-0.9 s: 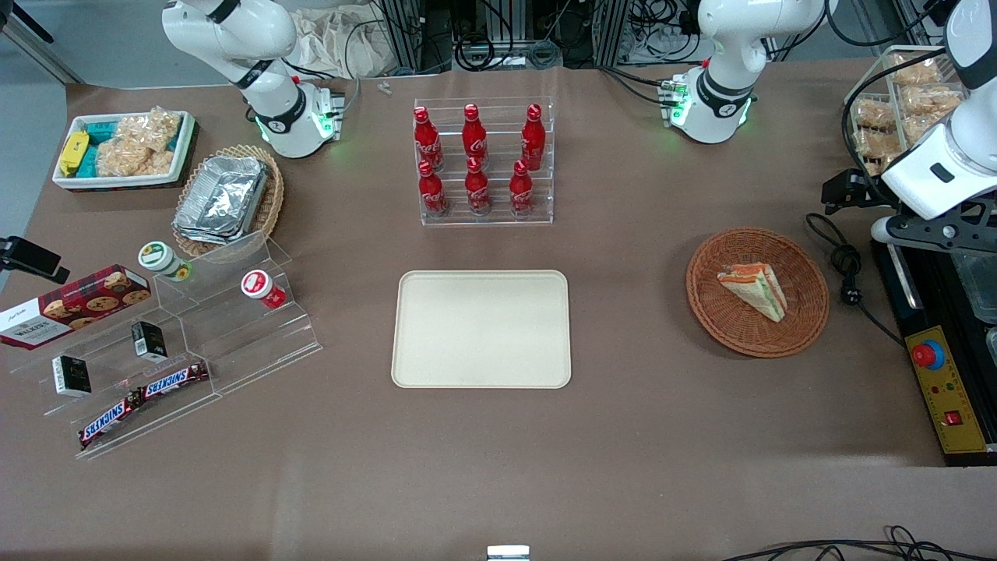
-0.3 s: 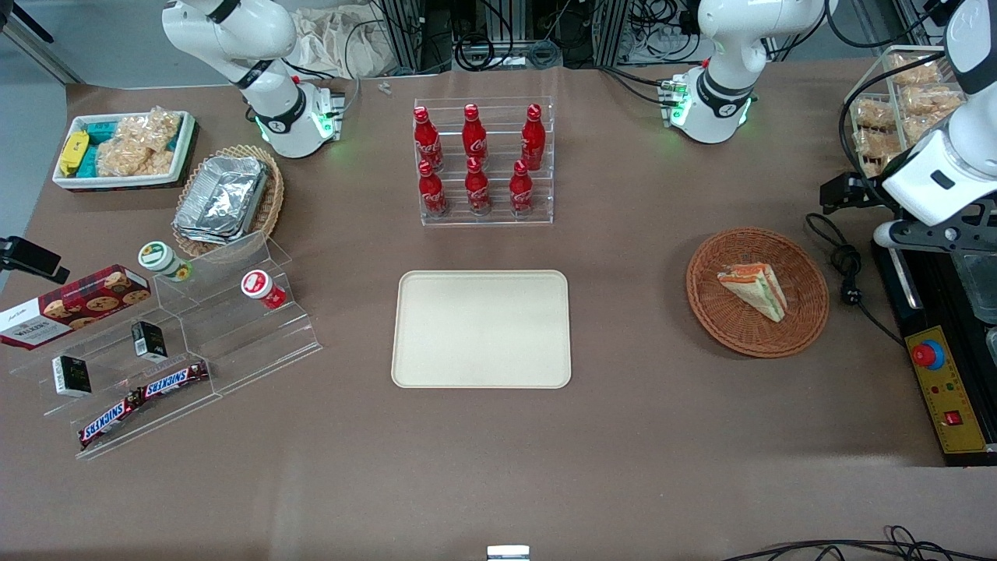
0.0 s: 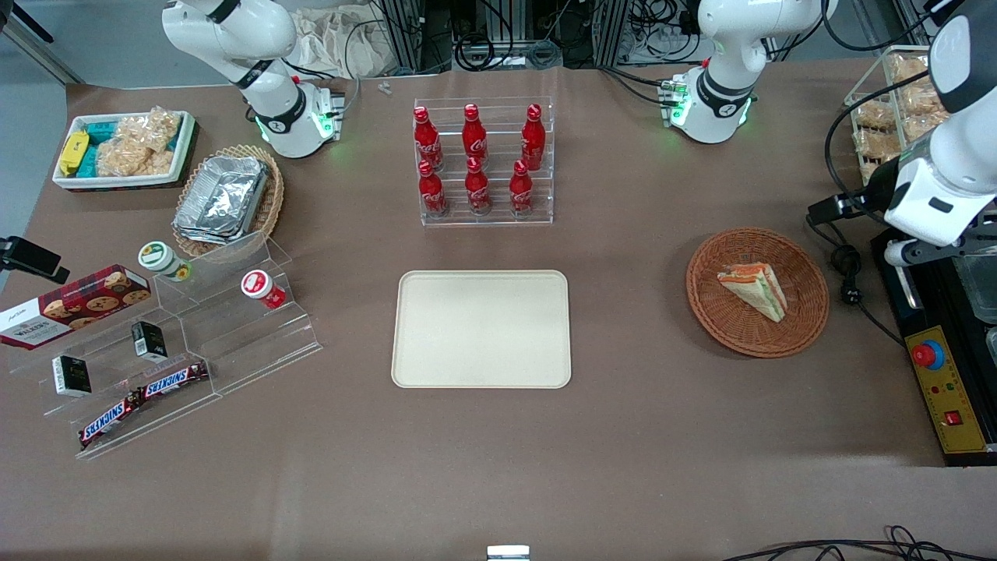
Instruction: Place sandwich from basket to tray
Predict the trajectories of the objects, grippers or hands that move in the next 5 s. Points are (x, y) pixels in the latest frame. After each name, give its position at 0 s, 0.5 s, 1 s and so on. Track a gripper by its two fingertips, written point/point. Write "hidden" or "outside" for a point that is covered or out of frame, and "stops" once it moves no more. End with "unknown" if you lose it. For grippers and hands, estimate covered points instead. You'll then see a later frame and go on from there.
wrapped triangular sandwich: (756, 290) (756, 290) (756, 290) (756, 290) (756, 290) (756, 287) (772, 282) (790, 275) (771, 274) (657, 283) (575, 310)
gripper: (816, 230)/(872, 215) (800, 271)/(826, 231) (781, 288)/(791, 247) (770, 292)/(778, 253) (763, 295)/(770, 258) (757, 297)/(762, 271) (760, 294)/(763, 282) (784, 280)/(787, 272) (794, 268)/(801, 259) (653, 255)/(663, 251) (565, 300)/(575, 297)

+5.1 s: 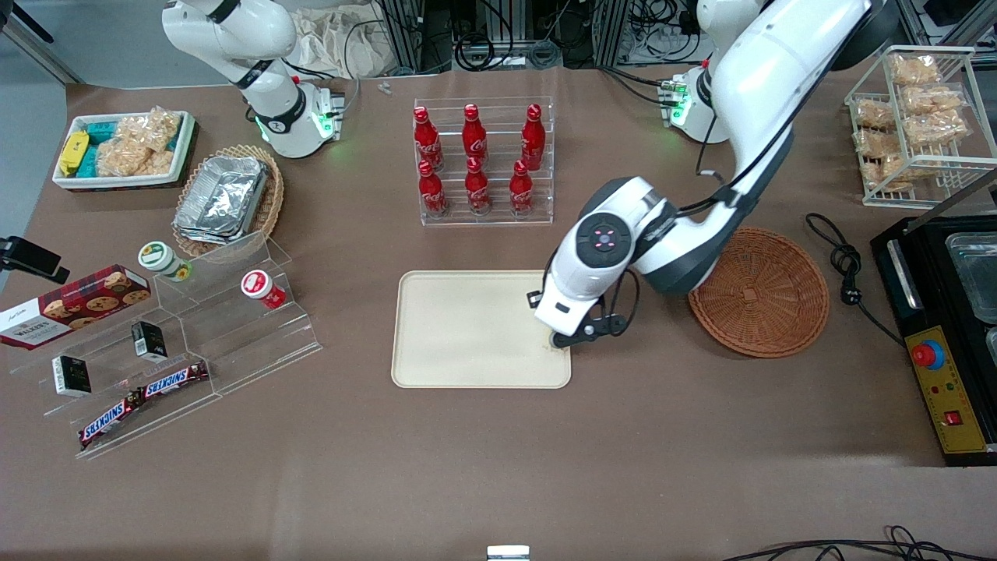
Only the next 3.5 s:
wrapped triangular sandwich: (555, 319) (536, 341) stops
gripper: (552, 309)/(561, 306) (532, 331)/(541, 329) (525, 341)/(551, 333) (532, 347)/(573, 333) (584, 331)/(632, 316) (691, 290)/(745, 282) (789, 256)/(847, 256) (810, 252)/(870, 254)

